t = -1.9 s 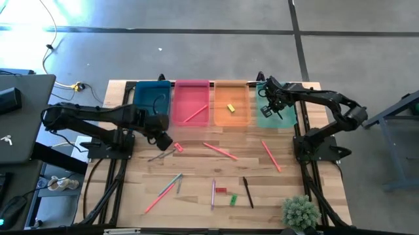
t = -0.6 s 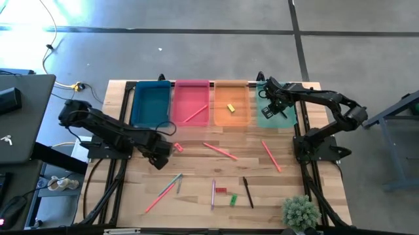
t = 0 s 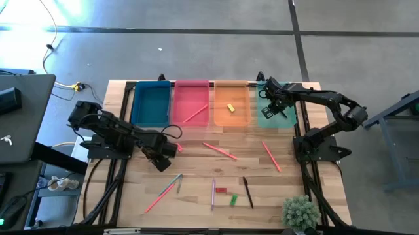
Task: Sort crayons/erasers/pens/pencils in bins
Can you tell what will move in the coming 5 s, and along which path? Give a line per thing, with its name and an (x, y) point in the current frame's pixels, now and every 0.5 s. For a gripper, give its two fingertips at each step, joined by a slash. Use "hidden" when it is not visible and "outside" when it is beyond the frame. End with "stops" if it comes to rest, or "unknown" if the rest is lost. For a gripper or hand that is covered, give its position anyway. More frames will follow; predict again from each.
robot's left gripper: (150, 158)/(154, 162) (153, 158)/(153, 159) (156, 153)/(156, 153) (161, 135)/(161, 135) (158, 109)/(158, 109) (157, 108)/(157, 108) (161, 109)/(162, 110) (159, 108)/(163, 110) (165, 97)/(169, 100) (160, 88)/(164, 91) (159, 87)/(163, 91)
robot's right gripper: (274, 110)/(277, 109) (275, 112)/(278, 110) (274, 110)/(277, 109) (269, 109)/(272, 108) (260, 106)/(262, 104) (256, 108)/(259, 106) (249, 114)/(252, 112) (239, 123)/(242, 120) (238, 141)/(240, 137) (236, 154)/(237, 147) (234, 160)/(235, 154)

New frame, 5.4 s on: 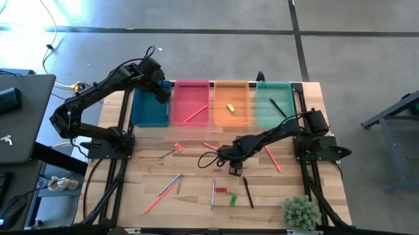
pink pencil: (220, 151) (219, 151) (219, 152) (212, 140) (197, 103) (194, 86) (195, 92) (197, 99) (197, 101) (199, 102) (201, 104)
robot's right gripper: (234, 162)/(236, 155) (235, 157)/(235, 157) (233, 157)/(233, 157) (222, 146)/(222, 146) (203, 115)/(203, 115) (197, 97)/(197, 97) (200, 108)/(200, 108) (202, 113)/(202, 113) (204, 116)/(204, 116) (203, 117)/(206, 115) (208, 111)/(211, 108)

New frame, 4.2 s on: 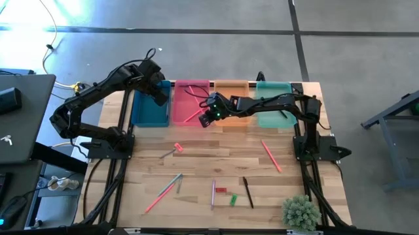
robot's left gripper: (157, 90)/(161, 94) (157, 91)/(161, 94) (156, 90)/(161, 94) (161, 100)/(167, 104) (163, 124)/(168, 129) (161, 142)/(167, 147) (163, 149)/(168, 153) (164, 151)/(169, 155) (162, 151)/(166, 154) (162, 152)/(163, 153) (167, 143)/(167, 143)
robot's right gripper: (204, 116)/(204, 116) (203, 117)/(206, 115) (215, 104)/(218, 100) (231, 96)/(234, 93) (249, 90)/(253, 86) (258, 86)/(262, 82) stops

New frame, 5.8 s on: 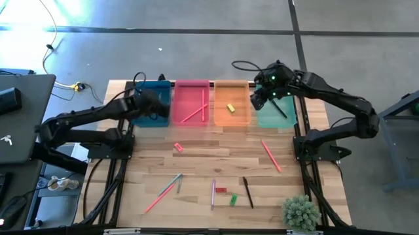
pink pencil: (271, 156) (271, 156) (271, 156) (271, 156) (271, 156) (272, 156) (271, 157) (260, 158) (247, 154) (230, 129) (222, 103)
robot's left gripper: (159, 104)/(159, 104) (158, 109)/(158, 109) (157, 110)/(158, 111) (157, 111)/(161, 112) (158, 106)/(164, 108) (164, 94)/(170, 95) (166, 91)/(172, 93) (168, 93)/(173, 95) (169, 93)/(174, 96) (174, 99)/(178, 102) (186, 103)/(187, 106)
robot's right gripper: (251, 97)/(254, 94) (251, 122)/(254, 119) (262, 148)/(266, 145) (269, 159)/(274, 157) (275, 166)/(279, 164) (276, 167)/(280, 165) (279, 166)/(279, 165) (269, 169)/(269, 169) (250, 169)/(250, 169) (232, 144)/(232, 144) (222, 113)/(222, 113)

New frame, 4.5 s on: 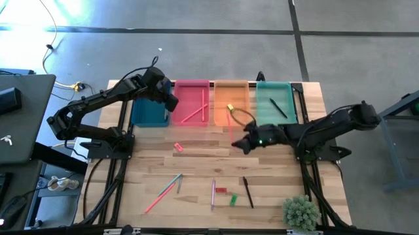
pink pencil: (230, 129) (222, 103) (207, 101) (196, 104) (196, 105) (196, 105) (194, 100) (193, 100) (194, 102) stops
robot's left gripper: (174, 99)/(178, 102) (186, 103)/(187, 106) (198, 97)/(198, 103) (198, 94)/(199, 99) (199, 96)/(199, 97) (199, 97)/(199, 97) (191, 89)/(192, 89) (193, 94)/(194, 94) (194, 96)/(194, 96) (189, 92)/(192, 92) (192, 86)/(195, 86)
robot's right gripper: (232, 144)/(232, 144) (222, 113)/(222, 113) (207, 114)/(207, 114) (199, 119)/(199, 119) (199, 118)/(199, 118) (199, 119)/(200, 118) (204, 117)/(207, 112) (209, 119)/(211, 114) (211, 121)/(213, 116) (213, 123)/(216, 118) (220, 120)/(222, 115)

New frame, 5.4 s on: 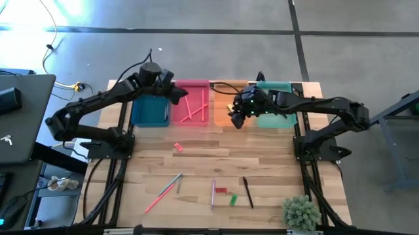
robot's left gripper: (186, 92)/(188, 94) (175, 124)/(177, 127) (168, 144)/(172, 148) (165, 163)/(168, 167) (166, 176)/(169, 180) (164, 179)/(168, 183) (164, 180)/(168, 184) (166, 184)/(169, 188) (162, 182)/(166, 186) stops
robot's right gripper: (229, 114)/(233, 109) (235, 115)/(240, 110) (241, 118)/(246, 113) stops

